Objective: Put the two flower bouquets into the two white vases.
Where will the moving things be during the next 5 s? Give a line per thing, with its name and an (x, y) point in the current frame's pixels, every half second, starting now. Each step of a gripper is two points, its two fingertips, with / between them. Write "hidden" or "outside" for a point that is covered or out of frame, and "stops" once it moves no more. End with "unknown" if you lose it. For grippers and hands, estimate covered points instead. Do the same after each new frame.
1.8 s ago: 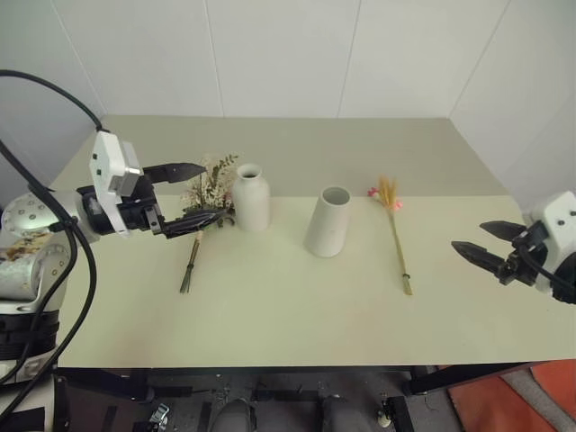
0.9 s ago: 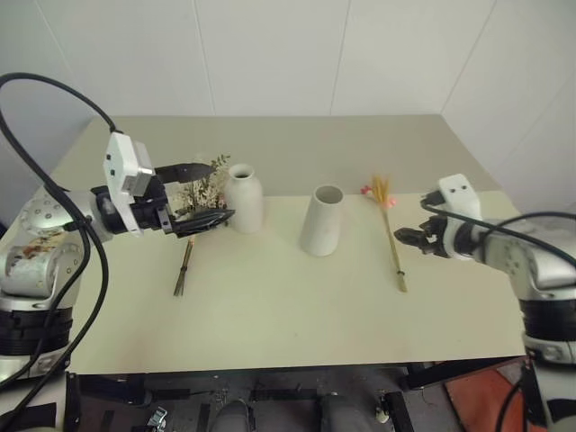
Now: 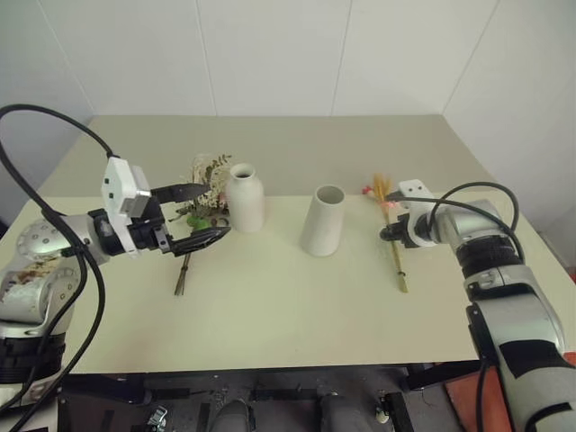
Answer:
wheat bouquet with pink flowers: (390, 223) (443, 97) (420, 46) (386, 56) (364, 92) (346, 120) (328, 137) (337, 138) stops
pink rose bouquet with greenery: (203, 210) (203, 210) (203, 210) (203, 210) (203, 210) (203, 210) (203, 210) (203, 210) (205, 209) (200, 198) (150, 115)
left gripper: (211, 187)/(231, 228) (207, 185)/(229, 225) (207, 180)/(229, 220) (207, 177)/(228, 217) (204, 178)/(227, 216) (196, 178)/(224, 212) (180, 197)/(215, 220) (174, 221)/(210, 226) (187, 229)/(205, 232) (192, 226)/(199, 227) (159, 141)/(165, 142)
right gripper: (379, 235)/(385, 198) (426, 122)/(433, 113) (400, 72)/(408, 74) (363, 87)/(370, 89) (346, 136)/(357, 132) (339, 187)/(362, 170) (343, 247)/(365, 210) (343, 257)/(358, 215) (342, 255)/(360, 216) (344, 256)/(364, 219) (349, 257)/(371, 222)

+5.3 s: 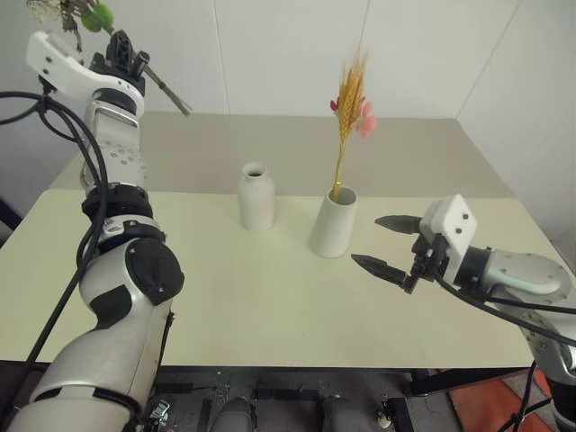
pink rose bouquet with greenery: (88, 13) (181, 20) (197, 52) (211, 60) (222, 68) (242, 77) (260, 99) (264, 115) (260, 118) (258, 118) (254, 118)
left gripper: (117, 32)/(123, 31) (201, 48)/(206, 46) (216, 87)/(221, 86) (226, 95)/(230, 95) (236, 104)/(240, 103) (251, 119)/(256, 118) (248, 122)/(265, 135) (191, 142)/(217, 164) (164, 163)/(185, 198) (162, 177)/(179, 220) (156, 186)/(174, 228)
right gripper: (351, 256)/(374, 220) (347, 260)/(374, 226) (346, 262)/(373, 228) (347, 262)/(375, 229) (347, 261)/(375, 229) (347, 259)/(374, 227) (346, 261)/(373, 229) (362, 258)/(391, 227) (405, 258)/(435, 226) (432, 262)/(460, 230) (420, 258)/(445, 226)

